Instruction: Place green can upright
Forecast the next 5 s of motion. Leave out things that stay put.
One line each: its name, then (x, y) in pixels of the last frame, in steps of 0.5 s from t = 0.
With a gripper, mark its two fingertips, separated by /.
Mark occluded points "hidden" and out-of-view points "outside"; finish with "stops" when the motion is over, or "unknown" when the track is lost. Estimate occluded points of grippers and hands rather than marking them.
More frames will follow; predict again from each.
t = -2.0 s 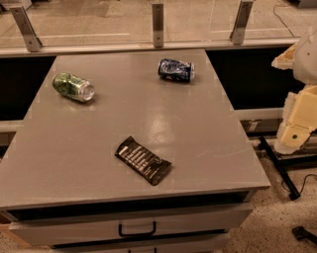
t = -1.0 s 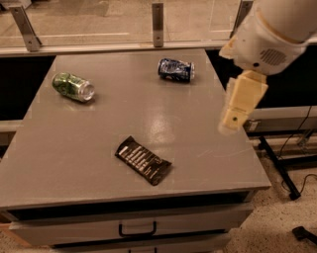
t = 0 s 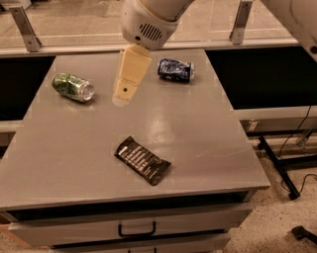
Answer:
green soda can: (73, 87) (73, 87) (73, 87) (73, 87) (73, 87) (74, 87) (75, 86) (82, 75) (84, 73) (88, 66) (99, 62)
robot gripper: (119, 102)/(127, 33) (94, 98)/(108, 37) (70, 93)/(89, 41) (52, 92)/(77, 48) (49, 95)/(80, 60) (50, 96)/(80, 70) (58, 94)/(74, 77) (63, 80)/(77, 63) (61, 78)/(75, 58) (65, 71)/(80, 50) (77, 68)/(92, 46)

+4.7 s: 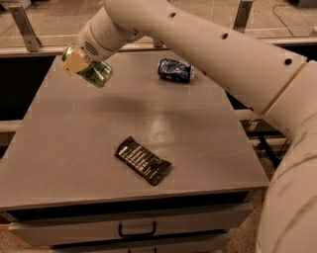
green soda can: (88, 66) (105, 60) (123, 61) (138, 66) (142, 73) (144, 77) (147, 78) (151, 83) (156, 89) (159, 92) (159, 92)
robot gripper: (65, 71)/(80, 50) (83, 66)/(98, 44) (102, 66)/(116, 44) (119, 71)/(131, 48) (124, 76)/(135, 53) (127, 79)/(139, 57) (130, 79)/(142, 58) (134, 84)/(149, 61) (138, 95)/(158, 64) (144, 105)/(172, 64) (151, 99)/(186, 50)

